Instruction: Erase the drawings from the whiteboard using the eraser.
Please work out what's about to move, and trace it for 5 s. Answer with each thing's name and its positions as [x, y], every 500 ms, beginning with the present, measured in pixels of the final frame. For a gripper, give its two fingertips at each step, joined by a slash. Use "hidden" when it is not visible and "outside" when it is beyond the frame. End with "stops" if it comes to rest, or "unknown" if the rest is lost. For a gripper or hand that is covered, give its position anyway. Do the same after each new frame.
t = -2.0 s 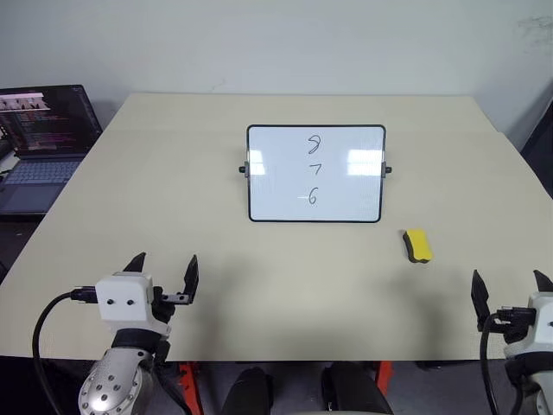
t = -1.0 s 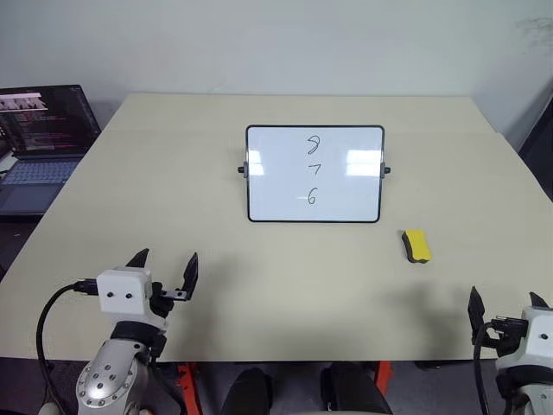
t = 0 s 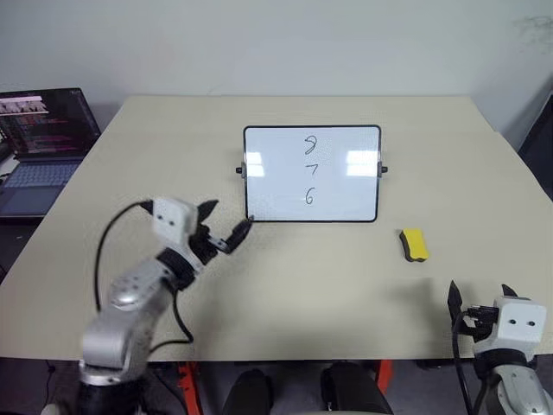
left gripper: [219, 201]/[253, 216] [247, 224]/[268, 251] [251, 227]/[266, 257] [250, 225]/[262, 256] [251, 223]/[262, 254] [254, 223]/[265, 254] [257, 223]/[268, 254] [259, 223]/[271, 254] [264, 225]/[276, 255] [265, 223]/[276, 254] [266, 216]/[278, 250]
right gripper: [452, 280]/[502, 284] [452, 278]/[501, 281] [420, 278]/[463, 279] [396, 278]/[436, 278] [393, 278]/[431, 278] [397, 280]/[435, 281] [400, 281]/[438, 283] [415, 271]/[454, 273] [431, 240]/[475, 239] [432, 235]/[477, 234] [423, 240]/[466, 238]

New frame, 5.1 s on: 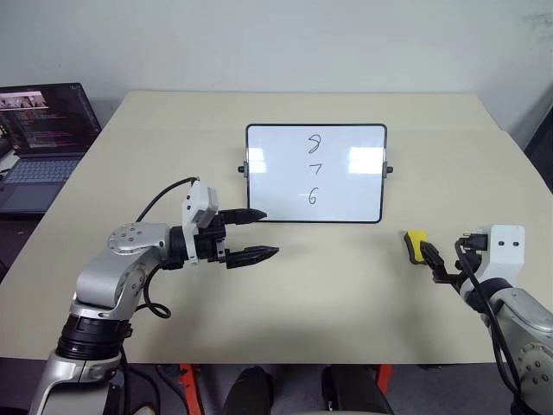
yellow and black eraser: [418, 246] [418, 246] [418, 246] [418, 246] [418, 246] [418, 246] [418, 246] [419, 246] [419, 241] [412, 213] [399, 172]
left gripper: [267, 214]/[279, 249] [278, 207]/[287, 247] [283, 209]/[289, 252] [282, 209]/[289, 252] [282, 207]/[289, 251] [282, 207]/[289, 251] [282, 207]/[289, 251] [282, 207]/[289, 251] [282, 206]/[289, 250] [271, 195]/[287, 232] [254, 178]/[282, 204]
right gripper: [421, 241]/[464, 239] [409, 235]/[453, 233] [393, 227]/[437, 225] [395, 230]/[438, 228] [395, 233]/[437, 232] [396, 235]/[437, 233] [400, 236]/[434, 235] [406, 237]/[430, 235] [406, 233]/[429, 230] [398, 205]/[421, 202] [385, 165]/[409, 162]

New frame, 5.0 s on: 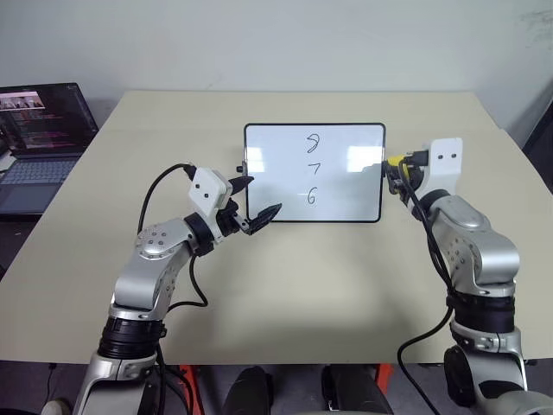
yellow and black eraser: [399, 172] [380, 149] [373, 138] [361, 128] [352, 118] [318, 117] [316, 116] [318, 115] [321, 122] [317, 131] [300, 144]
left gripper: [254, 178]/[282, 204] [251, 176]/[283, 197] [251, 175]/[283, 196] [251, 172]/[283, 195] [254, 168]/[286, 189] [248, 166]/[280, 187] [243, 164]/[276, 186] [242, 162]/[275, 184] [240, 159]/[274, 182] [238, 157]/[272, 181] [234, 158]/[270, 180]
right gripper: [385, 165]/[409, 162] [366, 143]/[390, 138] [359, 132]/[383, 128] [347, 124]/[371, 118] [338, 114]/[361, 108] [305, 115]/[326, 106] [303, 116]/[324, 106] [307, 119]/[328, 108] [310, 128]/[330, 117] [307, 137]/[327, 126] [290, 150]/[309, 137]

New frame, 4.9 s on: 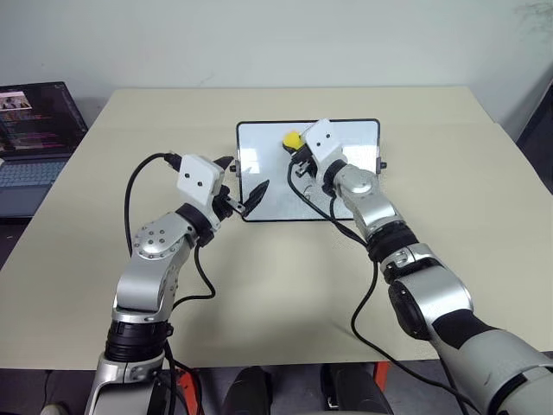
yellow and black eraser: [298, 145] [305, 137] [325, 123] [321, 137] [302, 147] [324, 129] [331, 136] [302, 147] [297, 143] [307, 122] [304, 126]
right gripper: [289, 151]/[308, 139] [295, 143]/[314, 131] [314, 129]/[334, 117] [311, 144]/[330, 131] [293, 153]/[312, 141] [314, 135]/[334, 123] [321, 142]/[340, 130] [292, 153]/[311, 141] [288, 149]/[307, 137] [297, 128]/[316, 115] [295, 134]/[313, 120]

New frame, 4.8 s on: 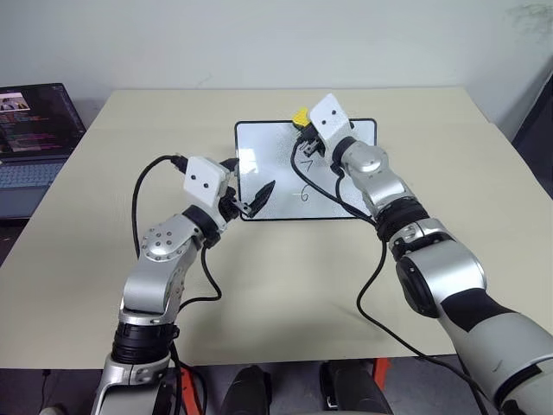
yellow and black eraser: [308, 121] [300, 135] [305, 127] [317, 119] [307, 131] [294, 144] [302, 143] [315, 141] [330, 142] [336, 144] [309, 148]
left gripper: [240, 158]/[276, 180] [237, 159]/[272, 180] [236, 157]/[272, 178] [237, 156]/[273, 178] [232, 157]/[269, 179] [229, 158]/[267, 179] [233, 157]/[270, 178] [237, 154]/[274, 175] [239, 152]/[276, 173] stops
right gripper: [298, 128]/[316, 114] [291, 142]/[308, 128] [296, 134]/[314, 120] [308, 126]/[326, 112] [298, 138]/[316, 124] [286, 151]/[303, 137] [293, 150]/[311, 136] [306, 149]/[323, 134] [321, 149]/[339, 135] [327, 151]/[345, 137] [300, 155]/[319, 142]

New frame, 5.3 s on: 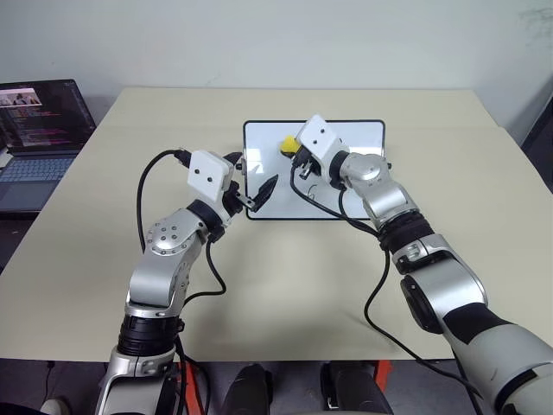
yellow and black eraser: [296, 149] [305, 152] [317, 146] [332, 141] [343, 141] [350, 144] [356, 148] [358, 148] [358, 145] [345, 136] [332, 127]
left gripper: [243, 153]/[278, 175] [240, 156]/[276, 177] [242, 155]/[278, 176] [243, 155]/[279, 176] [245, 154]/[280, 176] [245, 154]/[280, 176] [245, 153]/[281, 176] [248, 156]/[283, 179] [253, 162]/[286, 185] [254, 169]/[286, 192] [255, 176]/[286, 199]
right gripper: [287, 156]/[305, 143] [296, 160]/[314, 145] [308, 154]/[325, 139] [323, 148]/[340, 135] [334, 148]/[352, 134] [340, 151]/[359, 138] [346, 154]/[365, 141] [348, 154]/[368, 142] [347, 150]/[367, 138] [334, 142]/[354, 129] [321, 133]/[341, 120]

